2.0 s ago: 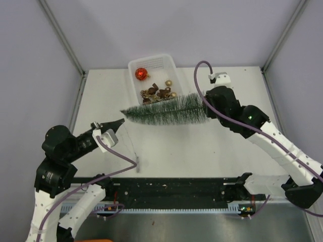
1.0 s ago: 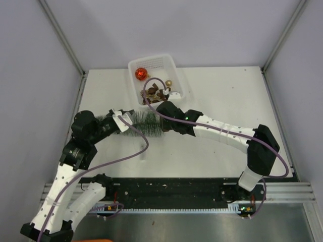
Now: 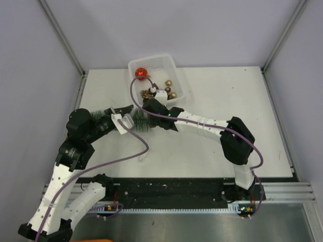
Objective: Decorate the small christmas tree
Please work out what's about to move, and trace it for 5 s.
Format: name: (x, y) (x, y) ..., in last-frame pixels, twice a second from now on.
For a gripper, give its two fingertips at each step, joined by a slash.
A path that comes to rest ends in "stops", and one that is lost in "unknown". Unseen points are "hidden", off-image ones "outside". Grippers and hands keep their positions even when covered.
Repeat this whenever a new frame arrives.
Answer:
small green Christmas tree: (124, 120) (117, 135) (121, 137) (136, 122) (127, 118) (130, 115) (130, 115) (130, 114) (133, 111) (131, 106) (133, 103)
wire string lights with clear battery box: (142, 154) (142, 164) (143, 167) (148, 156) stops
robot's left gripper: (133, 106)/(133, 106) (131, 102)/(131, 102) (126, 94)/(136, 112) (120, 103)/(132, 122) (130, 132)/(130, 153) (130, 129)/(132, 149) (128, 103)/(137, 121) (116, 93)/(129, 116) (121, 133)/(125, 153) (129, 144)/(129, 161) (132, 139)/(133, 155)
robot's right gripper: (152, 119)/(155, 119) (150, 132)/(154, 132) (151, 138)/(155, 138) (165, 131)/(168, 132) (159, 131)/(161, 133) (160, 129)/(163, 131) (161, 130)/(163, 132) (161, 130)/(164, 132) (163, 130)/(165, 132) (161, 127)/(164, 129) (161, 130)/(163, 132)

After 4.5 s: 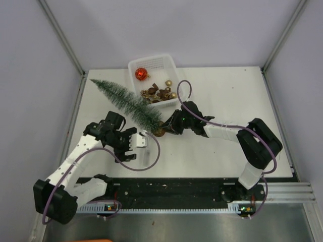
small green Christmas tree: (131, 105) (133, 103) (135, 101) (136, 98) (132, 110) (128, 121) (126, 137) (125, 142) (134, 144) (145, 152) (148, 169)
wire string lights with clear battery box: (147, 157) (147, 157) (147, 157) (147, 157) (147, 157) (147, 157) (147, 160) (150, 169) (154, 175) (158, 176) (163, 174)
robot's left gripper: (129, 144)/(129, 161) (132, 139)/(133, 154) (133, 147)/(134, 158) (131, 131)/(131, 131) (121, 116)/(121, 116) (132, 59)/(132, 59) (144, 19)/(144, 19) (134, 1)/(134, 1) (112, 2)/(112, 2) (111, 6)/(111, 6) outside
robot's right gripper: (161, 127)/(164, 129) (161, 130)/(163, 132) (160, 129)/(162, 131) (163, 125)/(165, 127) (164, 123)/(166, 125) (159, 133)/(162, 134) (155, 137)/(158, 137) (156, 143)/(158, 143) (169, 143)/(171, 142) (178, 149)/(180, 149) (181, 160)/(182, 159)

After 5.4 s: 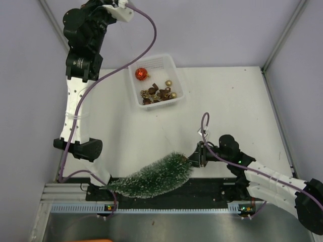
small green Christmas tree: (154, 177) (159, 180) (165, 142) (171, 129) (172, 125) (182, 88) (195, 78) (191, 90) (181, 95) (176, 92) (160, 120)
wire string lights with clear battery box: hidden hidden hidden (190, 179) hidden (195, 131) (208, 118) (205, 115) (185, 114) (177, 104) (179, 143)
robot's left gripper: outside (78, 15)/(78, 15) (66, 49)/(66, 49) (65, 75)/(65, 75) (21, 117)/(21, 117) (29, 137)/(29, 137) (58, 137)/(58, 137) (70, 101)/(70, 101) (105, 96)/(105, 96) (117, 105)/(117, 105) (105, 90)/(105, 90)
robot's right gripper: (182, 163)/(183, 162) (182, 157)/(183, 155) (194, 132)/(195, 131) (201, 131)/(202, 131) (202, 130)/(202, 130) (204, 114)/(205, 115) (227, 93)/(230, 95) (225, 97)/(229, 97) (220, 98)/(224, 99) (209, 97)/(213, 98) (196, 114)/(200, 113)

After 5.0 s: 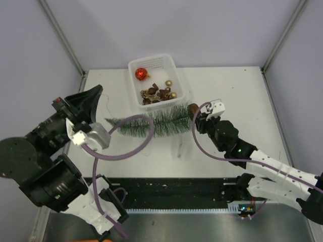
small green Christmas tree: (158, 122) (150, 149) (152, 170) (176, 119) (175, 77) (171, 96) (167, 118) (158, 152) (160, 150) (170, 111) (171, 69)
wire string lights with clear battery box: (179, 146) (170, 155) (186, 170) (204, 145) (203, 120) (191, 120) (172, 125) (174, 167) (185, 166) (168, 144) (133, 111)
robot's left gripper: (101, 86)/(101, 86) (89, 72)/(89, 72) (89, 61)/(89, 61) (103, 84)/(103, 84) (122, 121)/(122, 121) (123, 129)/(123, 129) (114, 104)/(114, 104) (112, 84)/(112, 84) (117, 95)/(117, 95) (120, 101)/(120, 101) (130, 120)/(130, 120)
robot's right gripper: (195, 115)/(199, 114) (185, 130)/(188, 128) (189, 142)/(190, 139) (193, 122)/(192, 120) (213, 72)/(216, 73) (206, 95)/(210, 95) (209, 109)/(213, 107) (190, 131)/(193, 127) (197, 119)/(199, 116) (209, 94)/(210, 93) (208, 78)/(211, 78)

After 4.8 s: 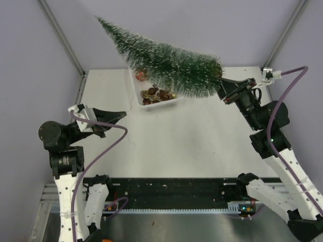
small green Christmas tree: (171, 65) (172, 77) (173, 92) (174, 107) (174, 103) (175, 88) (172, 86) (170, 91) (169, 86) (171, 72) (173, 95)
wire string lights with clear battery box: (132, 107) (133, 120) (149, 131) (185, 136) (200, 129) (185, 119) (184, 121) (204, 128) (188, 124) (178, 109) (194, 131)
robot's left gripper: (126, 112)/(126, 112) (131, 127)/(131, 127) (127, 114)/(127, 115) (125, 102)/(126, 105) (112, 95)/(128, 116) (115, 105)/(130, 127) (120, 107)/(133, 127) (118, 103)/(131, 123) (126, 115)/(126, 115) (126, 143)/(126, 143) (114, 122)/(114, 122)
robot's right gripper: (212, 77)/(215, 77) (205, 84)/(210, 83) (218, 86)/(223, 85) (213, 96)/(218, 93) (218, 88)/(223, 86) (230, 77)/(236, 75) (229, 76)/(235, 75) (227, 80)/(232, 78) (227, 80)/(232, 79) (220, 73)/(225, 73) (215, 94)/(220, 93)

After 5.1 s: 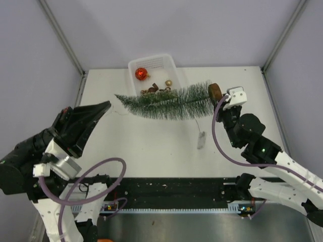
small green Christmas tree: (174, 102) (164, 135) (164, 158) (167, 138) (163, 112) (163, 105) (168, 130) (171, 138) (176, 103) (164, 93) (168, 98)
wire string lights with clear battery box: (200, 138) (137, 129) (196, 172) (198, 159) (183, 136) (180, 129) (198, 151) (219, 158) (201, 141) (202, 127) (206, 134)
robot's left gripper: (109, 103)/(109, 103) (100, 66)/(100, 66) (114, 68)/(114, 68) (120, 95)/(120, 95) (125, 124)/(125, 124) (120, 121)/(120, 121) (120, 107)/(120, 107) (127, 112)/(127, 114) (126, 122)/(127, 127) (125, 126)/(126, 128) (104, 101)/(119, 119)
robot's right gripper: (216, 97)/(220, 96) (203, 115)/(207, 112) (205, 125)/(208, 121) (220, 101)/(221, 99) (208, 81)/(212, 82) (206, 98)/(211, 96) (211, 114)/(215, 111) (223, 111)/(226, 108) (231, 93)/(234, 92) (217, 91)/(222, 91) (219, 98)/(224, 98)

